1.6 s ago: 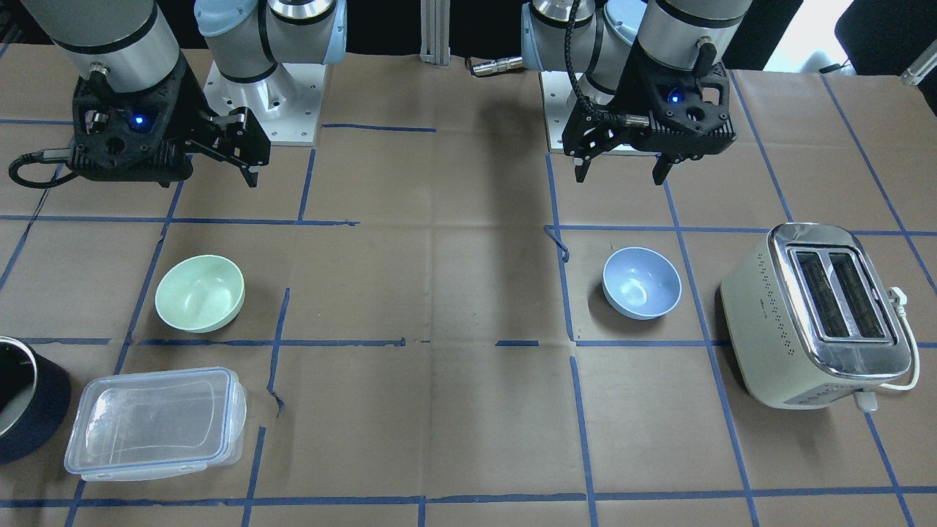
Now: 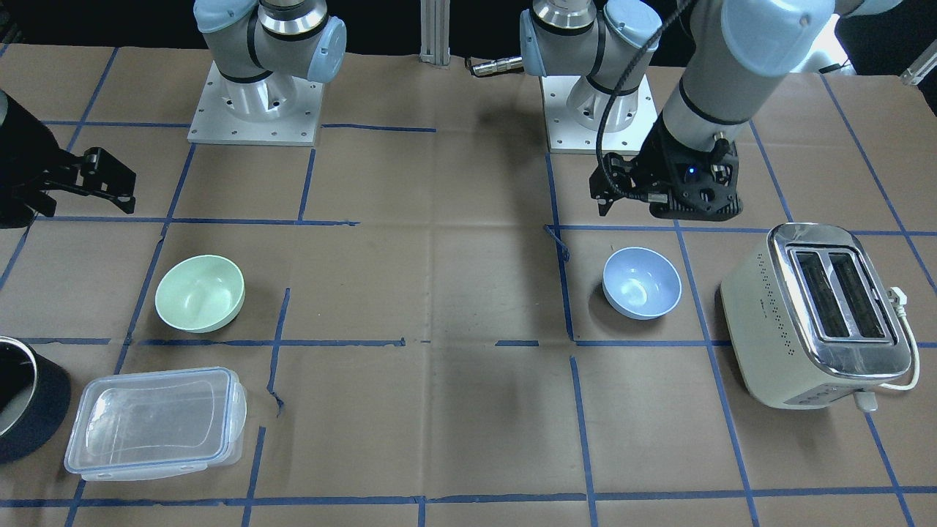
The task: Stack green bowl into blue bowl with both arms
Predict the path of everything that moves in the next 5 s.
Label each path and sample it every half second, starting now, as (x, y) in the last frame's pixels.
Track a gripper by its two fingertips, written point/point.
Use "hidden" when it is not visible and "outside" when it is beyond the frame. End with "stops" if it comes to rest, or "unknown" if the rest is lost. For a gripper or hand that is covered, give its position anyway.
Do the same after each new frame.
green bowl: (199, 293) (199, 293) (199, 293) (199, 293) (199, 291) (200, 280) (184, 258) (163, 233) (160, 226) (200, 247) (273, 272)
blue bowl: (641, 283) (641, 283) (641, 283) (642, 284) (629, 290) (562, 311) (506, 319) (452, 324) (437, 325) stops
robot's left gripper: (665, 219)/(603, 216) (650, 256)/(597, 253) (630, 270)/(582, 268) (611, 281)/(588, 280) (602, 287)/(599, 287) (534, 303)/(531, 303) (421, 315)/(419, 314) (402, 313)/(399, 312) (417, 315)/(380, 306) (479, 284)/(418, 273) (576, 204)/(509, 193)
robot's right gripper: (125, 210)/(53, 214) (114, 235)/(48, 239) (160, 268)/(102, 268) (188, 283)/(138, 281) (190, 281)/(148, 279) (169, 282)/(166, 281) (145, 265)/(142, 265) (123, 235)/(120, 235) (125, 232)/(122, 232) (161, 251)/(157, 251) (277, 279)/(274, 279)

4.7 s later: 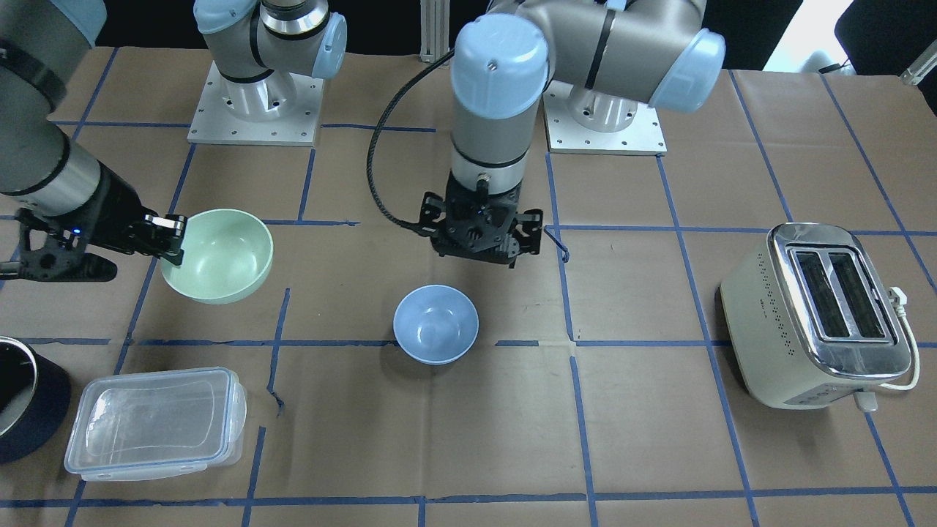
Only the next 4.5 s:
green bowl: (217, 256) (299, 279) (425, 303) (440, 315) (439, 318) stops
robot's left gripper: (509, 262)/(446, 251) (600, 184)/(531, 174) (635, 180)/(564, 173) (637, 179)/(566, 174) stops
robot's right gripper: (190, 260)/(187, 260) (316, 285)/(313, 284) (390, 297)/(387, 297) (403, 307)/(400, 307) (407, 312)/(398, 310) (413, 319)/(371, 311) (353, 266)/(286, 258) (264, 208)/(191, 202) (253, 193)/(178, 186) (259, 192)/(184, 185)

